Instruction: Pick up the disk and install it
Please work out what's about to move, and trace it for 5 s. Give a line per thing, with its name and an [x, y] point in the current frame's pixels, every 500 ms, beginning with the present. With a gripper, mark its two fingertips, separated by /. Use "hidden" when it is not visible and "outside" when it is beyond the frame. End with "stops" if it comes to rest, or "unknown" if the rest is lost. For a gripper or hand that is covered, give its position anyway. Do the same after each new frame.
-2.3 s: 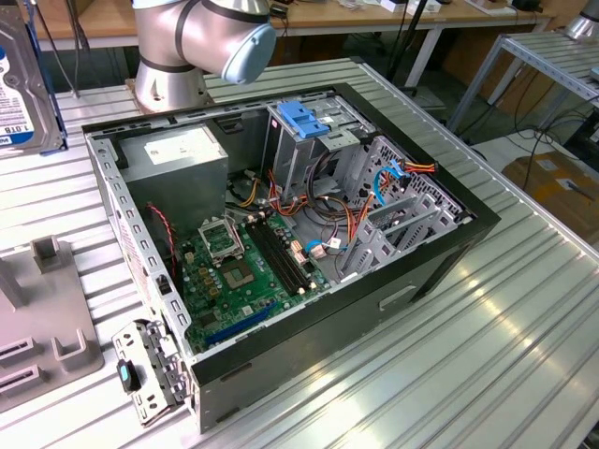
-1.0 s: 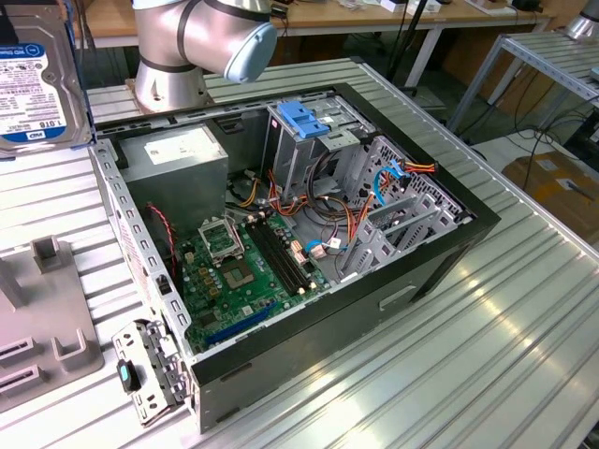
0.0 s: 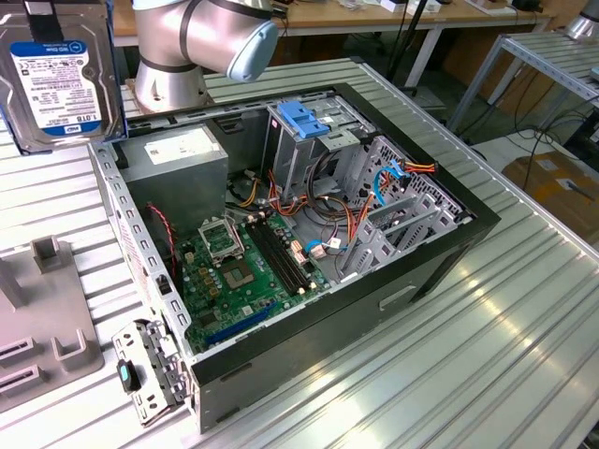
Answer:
hard disk in blue caddy: [58, 75] [70, 73] [85, 72] [100, 70] [115, 69] [128, 67] [149, 65] [166, 63] [180, 61] [194, 60] [208, 58]
gripper: [47, 29]/[52, 43] [61, 28]/[66, 41] [82, 27]/[88, 40] [98, 26]/[105, 38] [113, 25]/[120, 37] [127, 24]/[135, 36] [142, 23]/[150, 35] [169, 22]/[177, 33] [182, 21]/[191, 32] [194, 20]/[203, 31] [210, 19]/[219, 30]

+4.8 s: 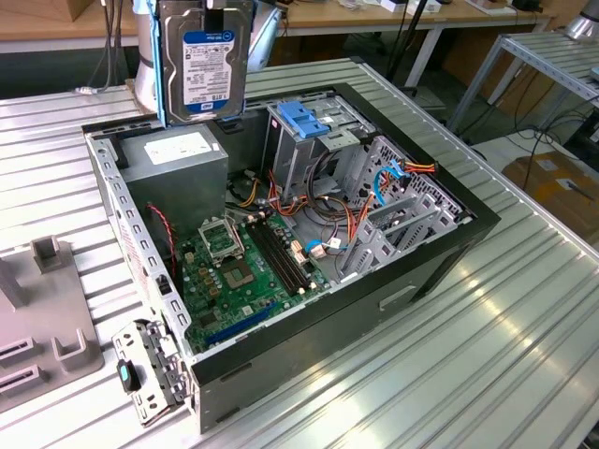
hard disk in blue caddy: [202, 59] [218, 57] [233, 56] [248, 54] [258, 53] [268, 52] [278, 51] [288, 49] [295, 49] [302, 48] [309, 47]
gripper: [203, 20]/[212, 30] [217, 19]/[226, 29] [236, 18]/[246, 28] [252, 17]/[262, 27] [263, 16]/[272, 26] [271, 16]/[282, 26] [285, 15]/[295, 25] [294, 15]/[305, 24] [302, 14]/[313, 23] [309, 14]/[320, 23] [318, 13]/[329, 22]

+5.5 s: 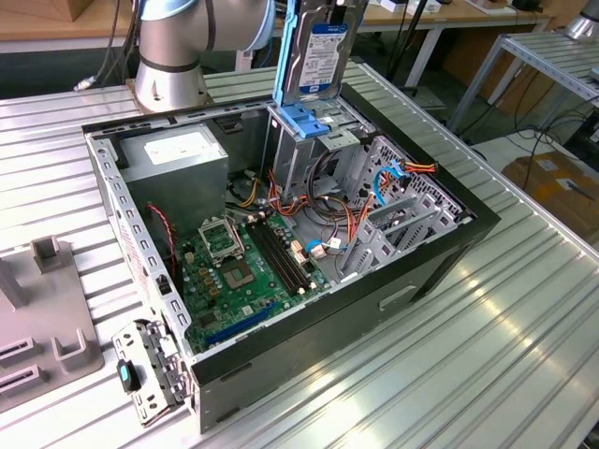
hard disk in blue caddy: [316, 47] [319, 47] [321, 48] [324, 50] [328, 52] [331, 55] [333, 57] [336, 58] [338, 60] [341, 63] [344, 66]
gripper: [325, 13]/[335, 22] [327, 13]/[337, 22] [327, 13]/[338, 22] [332, 17]/[342, 25] [336, 20]/[347, 29] [338, 22]/[350, 30] [340, 23]/[352, 32] [342, 24]/[353, 33] [344, 26]/[356, 35] [347, 28]/[359, 37] [351, 31]/[363, 40]

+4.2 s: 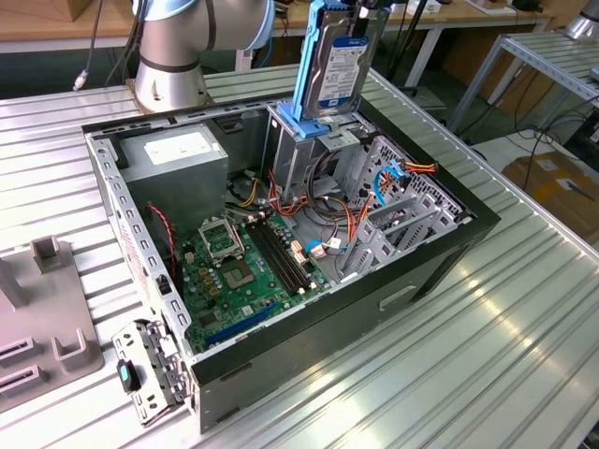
hard disk in blue caddy: [339, 61] [342, 64] [346, 68] [350, 71] [353, 74] [357, 77] [359, 78] [360, 76] [361, 74] [364, 76] [369, 81]
gripper: [345, 26]/[357, 35] [349, 29]/[361, 38] [352, 32]/[365, 41] [357, 35]/[369, 45] [362, 40]/[375, 49] [366, 43]/[379, 53] [367, 43]/[380, 52] [368, 38]/[381, 48] [369, 38]/[382, 48] [372, 40]/[385, 50] [377, 43]/[390, 53]

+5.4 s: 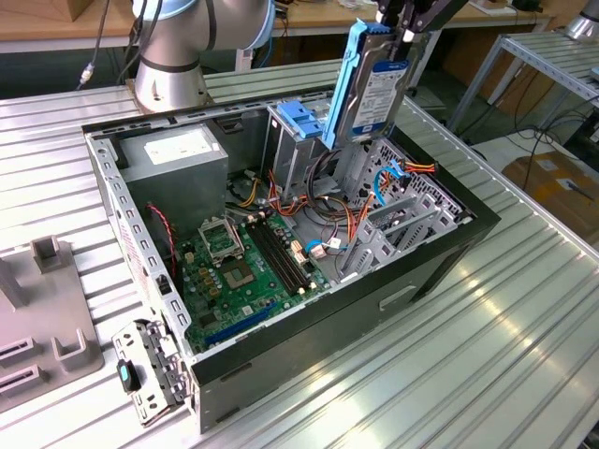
hard disk in blue caddy: [373, 85] [380, 89] [387, 94] [394, 100] [401, 106] [408, 112] [415, 120] [419, 130] [424, 140] [429, 149] [432, 158]
gripper: [384, 49]/[398, 59] [391, 54]/[406, 64] [396, 54]/[411, 64] [403, 57]/[417, 68] [411, 62]/[426, 73] [420, 69]/[436, 80] [433, 78]/[449, 90] [447, 89]/[464, 101] [457, 98]/[475, 111] [456, 108]/[474, 122] [451, 116]/[468, 130]

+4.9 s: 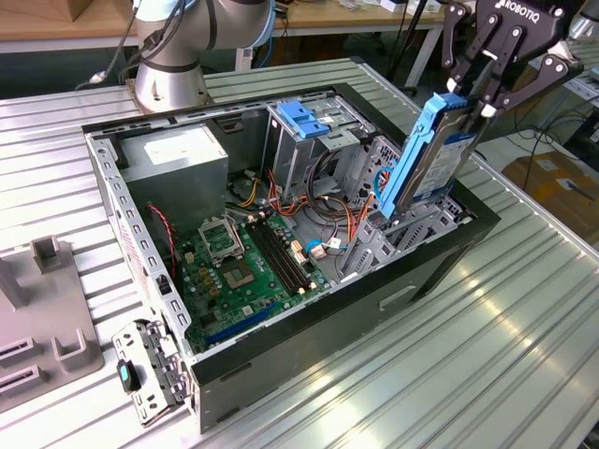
hard disk in blue caddy: [432, 157] [430, 159] [427, 162] [424, 164] [421, 166] [421, 167] [420, 167] [419, 169] [417, 172] [415, 176] [413, 179]
gripper: [452, 115]/[470, 128] [448, 123]/[464, 136] [445, 125]/[461, 138] [441, 125]/[457, 138] [440, 126]/[456, 139] [440, 126]/[456, 139] [440, 127]/[456, 140] [439, 127]/[455, 140] [438, 129]/[454, 142] [436, 133]/[452, 146] [434, 136]/[450, 149]

